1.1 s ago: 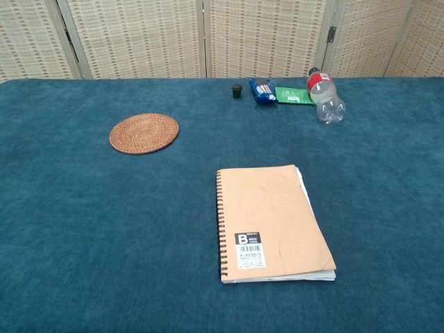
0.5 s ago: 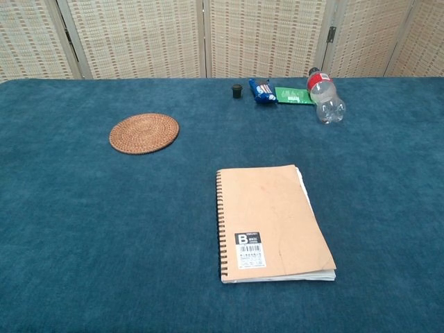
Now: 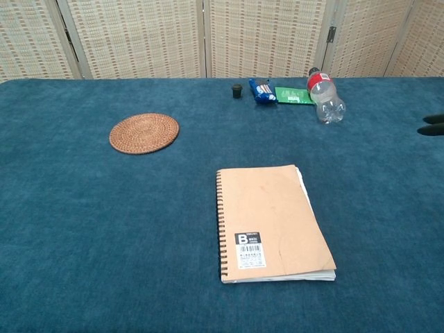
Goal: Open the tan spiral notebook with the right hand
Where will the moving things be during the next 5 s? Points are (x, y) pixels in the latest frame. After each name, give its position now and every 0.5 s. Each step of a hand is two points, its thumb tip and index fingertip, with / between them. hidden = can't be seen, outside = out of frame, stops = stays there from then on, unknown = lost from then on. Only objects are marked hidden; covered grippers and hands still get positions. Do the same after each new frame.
tan spiral notebook: (269, 224) (269, 224) (269, 224) (269, 224) (269, 224) (269, 224) (269, 224) (269, 224) (264, 224) (260, 216) (223, 212)
five-fingered robot hand: (443, 215)/(418, 130) (389, 221)/(353, 144) (348, 219)/(318, 146) (335, 222)/(308, 149) (325, 223)/(300, 151) (317, 219)/(295, 149) (314, 217)/(294, 147) (314, 219)/(293, 149) (308, 220)/(288, 150) (291, 206)/(264, 128) (203, 171)/(180, 89)

